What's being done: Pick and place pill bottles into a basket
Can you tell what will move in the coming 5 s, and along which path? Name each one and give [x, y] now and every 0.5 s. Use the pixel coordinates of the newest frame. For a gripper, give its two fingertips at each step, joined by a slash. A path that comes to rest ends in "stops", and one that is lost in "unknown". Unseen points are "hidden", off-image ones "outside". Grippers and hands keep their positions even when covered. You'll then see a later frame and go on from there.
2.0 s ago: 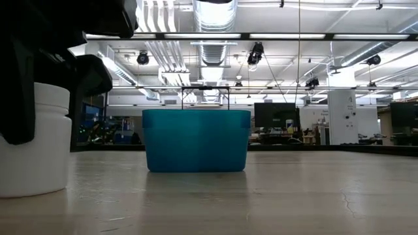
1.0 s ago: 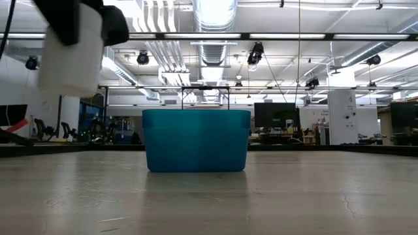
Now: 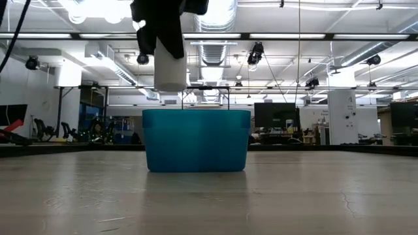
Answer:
white pill bottle: [170, 63] [179, 91] hidden hidden hidden hidden hidden hidden hidden hidden hidden
robot's left gripper: [174, 69]/[176, 58] [185, 95]/[186, 88] [181, 111]/[181, 107] [182, 121]/[182, 117] [180, 121]/[180, 117] [182, 60]/[182, 43] outside outside outside outside outside

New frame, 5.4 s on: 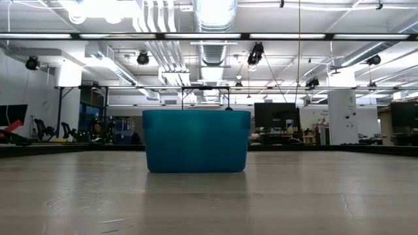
robot's left gripper: outside outside outside outside outside outside outside outside outside outside [94, 8]/outside
robot's right gripper: outside outside outside outside outside outside outside outside/[344, 15] [336, 21]/[330, 39] [334, 22]/[331, 38] [315, 74]/[317, 85]

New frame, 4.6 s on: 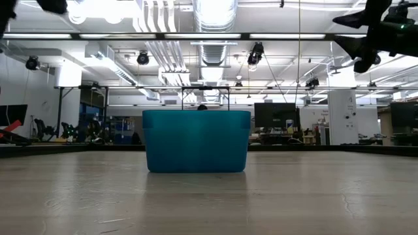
robot's left gripper: outside [96, 19]/outside [92, 68]/[70, 56] [86, 73]/[59, 61] stops
robot's right gripper: [332, 22]/[330, 37] [315, 78]/[316, 88] [313, 88]/[315, 97] [313, 88]/[315, 97] [313, 88]/[315, 97] [313, 88]/[315, 97] [314, 86]/[315, 96] [332, 64]/[322, 78] [336, 62]/[325, 76] stops

